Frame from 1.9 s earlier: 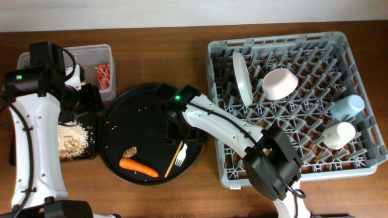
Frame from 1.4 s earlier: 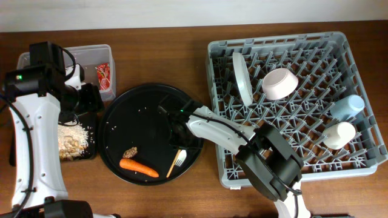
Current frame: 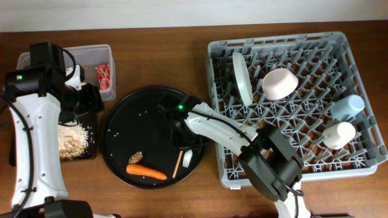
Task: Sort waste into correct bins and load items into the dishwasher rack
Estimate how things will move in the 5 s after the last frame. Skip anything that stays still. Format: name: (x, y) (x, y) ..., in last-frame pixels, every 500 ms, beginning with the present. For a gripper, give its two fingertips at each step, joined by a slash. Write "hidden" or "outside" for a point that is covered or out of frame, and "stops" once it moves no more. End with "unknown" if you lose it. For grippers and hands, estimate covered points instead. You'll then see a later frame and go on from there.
white plastic fork: (192, 145) (192, 146) (192, 146) (192, 146) (192, 144) hidden hidden hidden (222, 133) stops
wooden chopstick: (183, 144) (183, 144) (180, 143) (177, 142) (177, 142) (177, 142) (177, 142) (177, 142) (177, 142) (187, 139) (220, 124)
robot's right gripper: (190, 148)/(190, 148) (186, 148)/(198, 147) (182, 157)/(195, 159) (187, 158)/(193, 160) (187, 155)/(187, 155) (223, 128)/(223, 128) (229, 135)/(230, 135) (205, 120)/(225, 118) (173, 150)/(186, 149) (179, 146)/(179, 146) (226, 123)/(226, 123)

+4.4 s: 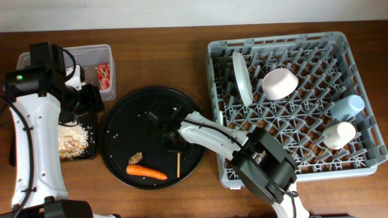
wooden chopstick: (179, 142) (218, 124) (227, 127) (228, 130) (230, 134) stops
orange carrot: (146, 172) (146, 172) (146, 172) (146, 172) (147, 173) (124, 161) (95, 146) (73, 134) (75, 141) stops
brown food scrap: (136, 157) (136, 157) (136, 157) hidden hidden hidden hidden (141, 136) (141, 136) (141, 136) (145, 136)
round black tray: (153, 138) (153, 138) (153, 138) (153, 138) (153, 138) (153, 136) (154, 134) (155, 133) (155, 133) (156, 132) (161, 130)
robot's left gripper: (83, 114)/(104, 107) (84, 114)/(104, 107) (83, 114)/(104, 107) (105, 125)/(127, 117) (139, 179)/(162, 159) (148, 173)/(157, 164) (130, 158)/(134, 154) (72, 140)/(75, 134) (78, 152)/(86, 139) (122, 130)/(141, 114) (139, 138)/(144, 134)
robot's right gripper: (179, 149)/(179, 149) (219, 126)/(219, 126) (229, 131)/(237, 130) (286, 110)/(319, 119) (285, 119)/(317, 128) stops

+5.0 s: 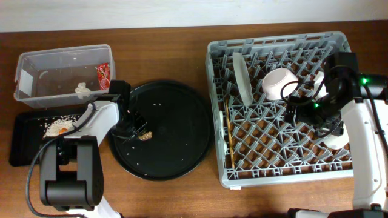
brown food scrap: (145, 136) (145, 139) (84, 133) (86, 134) hidden hidden hidden hidden hidden (86, 134) (86, 134)
robot's left gripper: (139, 138)/(144, 134) (141, 139)/(141, 139) (75, 135)/(75, 134) (69, 141)/(77, 131) (123, 119)/(148, 114) (97, 142)/(131, 137) (96, 146)/(130, 141) (96, 146)/(130, 141) (96, 146)/(130, 141) (93, 147)/(128, 142) (106, 137)/(139, 139)
robot's right gripper: (285, 119)/(317, 128) (285, 119)/(317, 128) (285, 119)/(317, 128) (285, 120)/(317, 128) (268, 112)/(297, 116) (288, 136)/(324, 137) (293, 140)/(330, 142) (282, 127)/(317, 123) (274, 132)/(306, 131) stops

